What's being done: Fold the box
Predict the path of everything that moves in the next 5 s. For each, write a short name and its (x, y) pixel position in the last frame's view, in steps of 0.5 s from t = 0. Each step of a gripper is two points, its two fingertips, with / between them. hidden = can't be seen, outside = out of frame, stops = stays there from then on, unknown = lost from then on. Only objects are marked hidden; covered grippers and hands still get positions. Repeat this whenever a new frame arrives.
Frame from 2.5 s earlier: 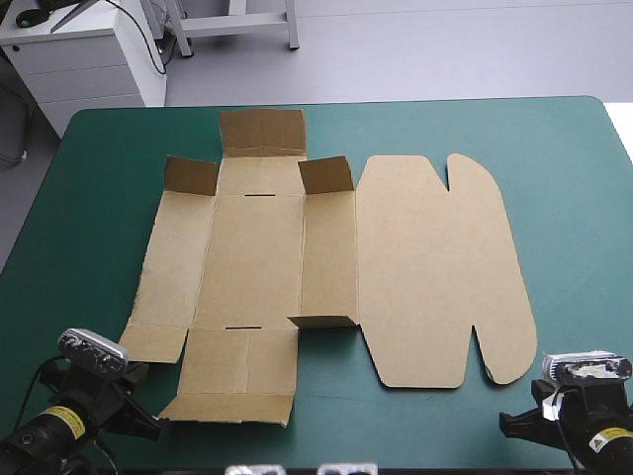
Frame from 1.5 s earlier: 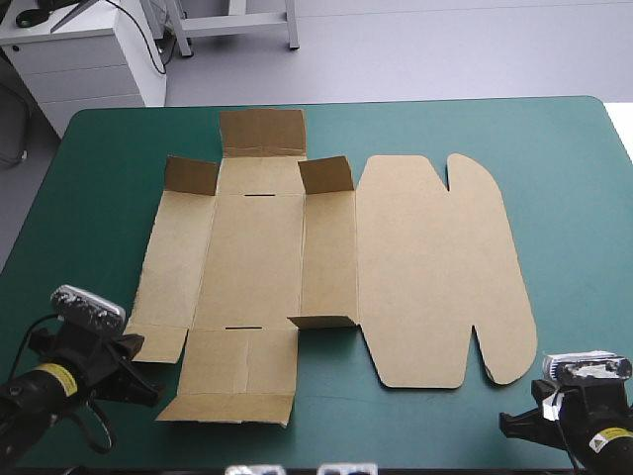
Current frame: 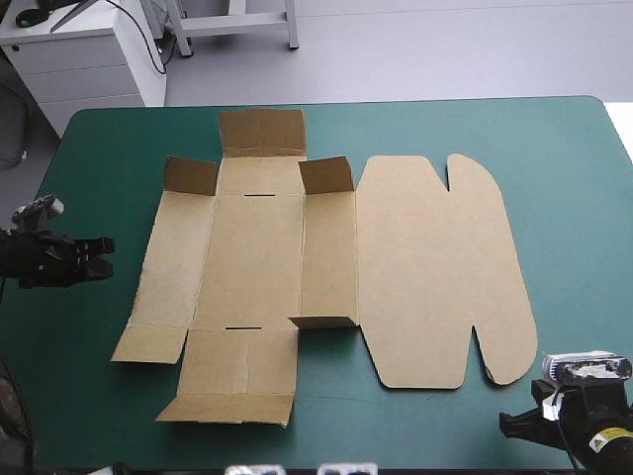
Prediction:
brown cardboard box: (326, 274) (326, 274) (326, 274) (327, 274) (328, 274) (329, 276) (334, 283) (358, 301) (378, 314) (424, 326) (426, 324)
left gripper: (114, 244)/(113, 269) (125, 254)/(119, 276) (136, 264)/(125, 284) (158, 273)/(144, 287) (190, 270)/(177, 280) (191, 269)/(185, 273) (194, 257)/(190, 261) (245, 224)/(240, 226) (316, 210)/(312, 205) (396, 201)/(393, 191) (403, 197)/(401, 187)

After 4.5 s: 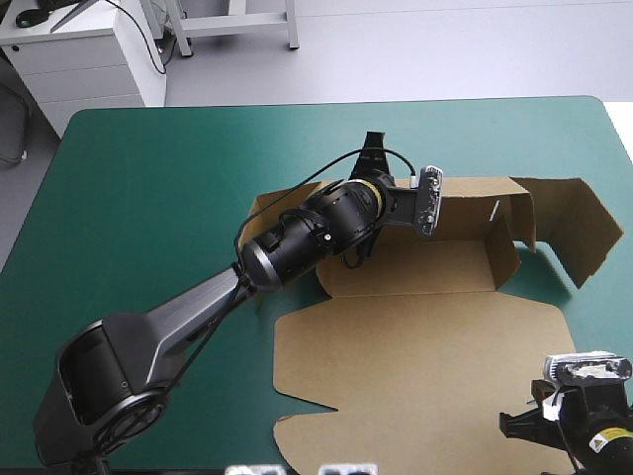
left gripper: (396, 201)/(393, 191) (403, 197)/(401, 187) (403, 186)/(401, 176) stops
right gripper: (514, 409)/(520, 404) (519, 403)/(525, 398) (564, 339)/(570, 335) (571, 223)/(577, 220) (560, 157)/(566, 155) (567, 166)/(573, 164) (568, 174)/(574, 173) (559, 187)/(565, 187) (549, 208)/(555, 208) (543, 222)/(549, 222) (541, 231)/(547, 231)

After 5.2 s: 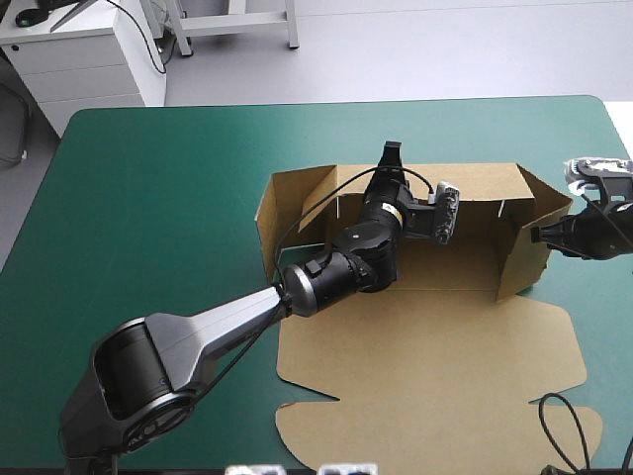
right gripper: (540, 235)/(546, 235) (533, 242)/(540, 243) (529, 250)/(538, 252) (537, 243)/(557, 251) (546, 226)/(567, 234) (547, 231)/(561, 235) (541, 246)/(550, 248) (536, 258)/(548, 261) (544, 248)/(559, 252) (557, 216)/(572, 219) (557, 177)/(572, 179)

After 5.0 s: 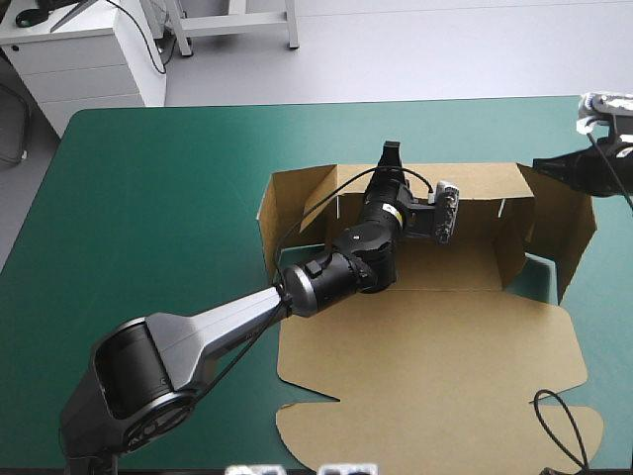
left gripper: (404, 185)/(403, 176) (404, 185)/(403, 176) (404, 185)/(403, 176) (404, 185)/(403, 176) (404, 185)/(403, 176) (403, 185)/(402, 176) (403, 184)/(402, 175) (403, 184)/(402, 175) (403, 184)/(402, 175) (405, 191)/(404, 175) (410, 210)/(413, 176)
right gripper: (557, 175)/(572, 177) (550, 165)/(567, 169) (535, 184)/(548, 188) (520, 200)/(533, 205) (516, 211)/(531, 216) (510, 238)/(533, 242) (507, 246)/(535, 254) (504, 242)/(532, 249) (501, 230)/(529, 234) (500, 222)/(522, 225) (501, 216)/(517, 218)

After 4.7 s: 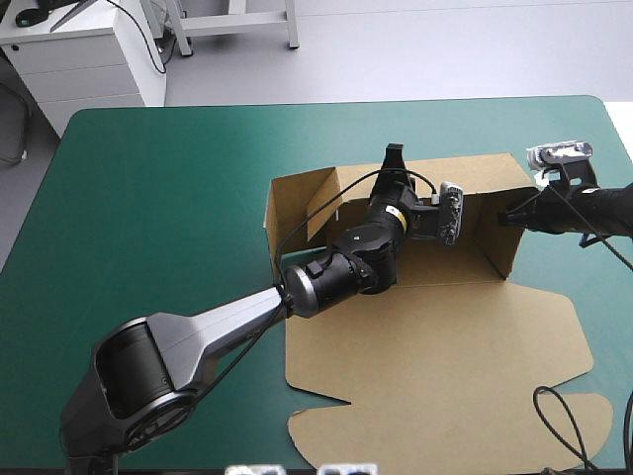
brown cardboard box: (429, 316) (432, 314) (432, 313) (430, 313) (395, 319) (371, 311) (366, 307) (368, 292) (368, 285) stops
left gripper: (405, 198)/(407, 174) (414, 221)/(419, 177) (436, 249)/(443, 197) (407, 244)/(404, 177) (255, 173)/(210, 130) (167, 178)/(156, 163) (147, 188)/(147, 184) (152, 194)/(152, 190) (153, 197)/(153, 193) (154, 200)/(154, 197) (155, 204)/(155, 199)
right gripper: (500, 219)/(518, 221) (502, 214)/(516, 215) (503, 213)/(516, 214) (502, 212)/(515, 213) (463, 207)/(476, 208) (449, 191)/(461, 192) (433, 182)/(446, 183) (424, 173)/(445, 176) (428, 161)/(457, 167) (428, 161)/(457, 168) (416, 177)/(443, 182)

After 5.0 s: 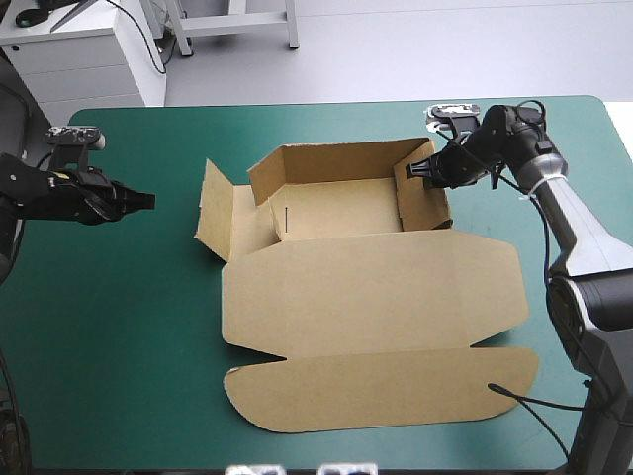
brown cardboard box: (368, 285) (366, 287) (380, 304) (404, 281) (384, 231) (384, 244) (361, 249) (339, 253) (330, 260) (323, 269) (316, 274)
left gripper: (155, 204)/(155, 199) (157, 208)/(157, 203) (140, 184)/(132, 194) (132, 180)/(132, 200) (169, 166)/(167, 179) (206, 160)/(205, 168) (217, 160)/(217, 167) (226, 162)/(226, 168) (234, 170)/(234, 176) (225, 189)/(225, 195) (213, 204)/(212, 210)
right gripper: (415, 178)/(442, 183) (417, 184)/(430, 186) (426, 188)/(437, 187) (462, 163)/(473, 162) (503, 132)/(515, 132) (489, 134)/(500, 134) (448, 142)/(460, 142) (411, 148)/(422, 148) (392, 152)/(404, 152) (367, 156)/(379, 154) (346, 153)/(357, 150)

